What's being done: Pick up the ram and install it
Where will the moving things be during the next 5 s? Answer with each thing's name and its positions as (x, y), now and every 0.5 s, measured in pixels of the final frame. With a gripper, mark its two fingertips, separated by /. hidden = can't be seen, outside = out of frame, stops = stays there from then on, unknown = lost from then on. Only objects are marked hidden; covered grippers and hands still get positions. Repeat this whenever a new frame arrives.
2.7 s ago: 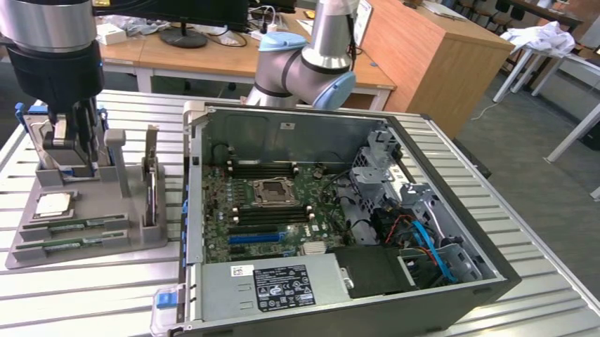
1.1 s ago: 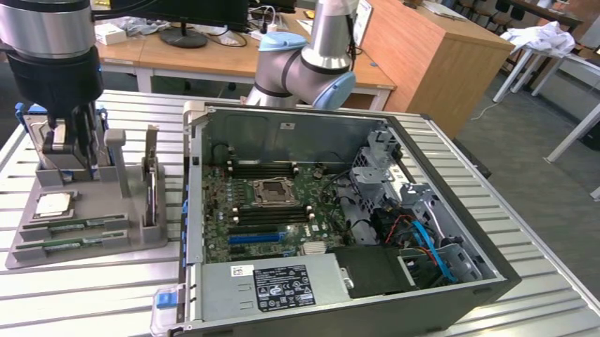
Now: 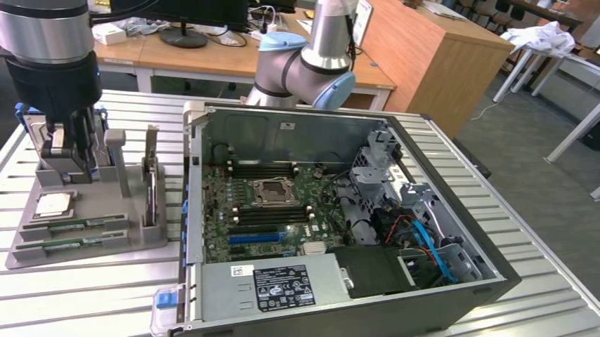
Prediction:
gripper: (87, 168)/(83, 182) (86, 170)/(82, 183) (85, 171)/(81, 185) (84, 173)/(81, 186) (84, 174)/(80, 188) (84, 176)/(80, 189) (83, 177)/(79, 191) (83, 178)/(79, 192) (82, 180)/(78, 194) stops

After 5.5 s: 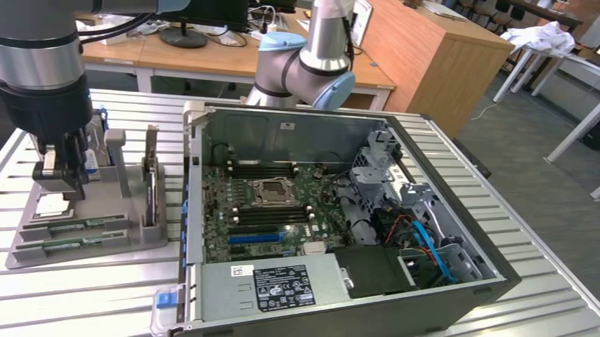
gripper: (80, 185)/(76, 199) (79, 187)/(75, 201) (78, 189)/(75, 203) (79, 191)/(75, 205) (79, 193)/(75, 207) (79, 195)/(75, 209) (80, 197)/(76, 211) (80, 199)/(76, 213) (80, 201)/(77, 215) stops

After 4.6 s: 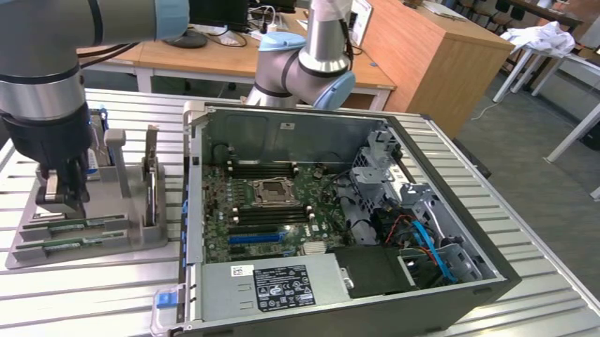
gripper: (81, 203)/(77, 217) (81, 204)/(77, 219) (81, 206)/(78, 220) (81, 208)/(78, 222) (82, 210)/(78, 224) (82, 211)/(78, 225) (82, 213)/(78, 227) (82, 214)/(78, 228) stops

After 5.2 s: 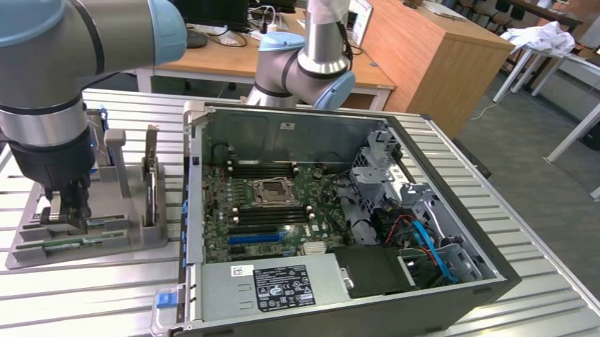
gripper: (83, 219)/(79, 233) (83, 220)/(79, 234) (83, 221)/(80, 235) (83, 222)/(80, 237) (83, 224)/(79, 238) (82, 226)/(78, 240) (81, 228)/(77, 243) (81, 230)/(77, 245) stops

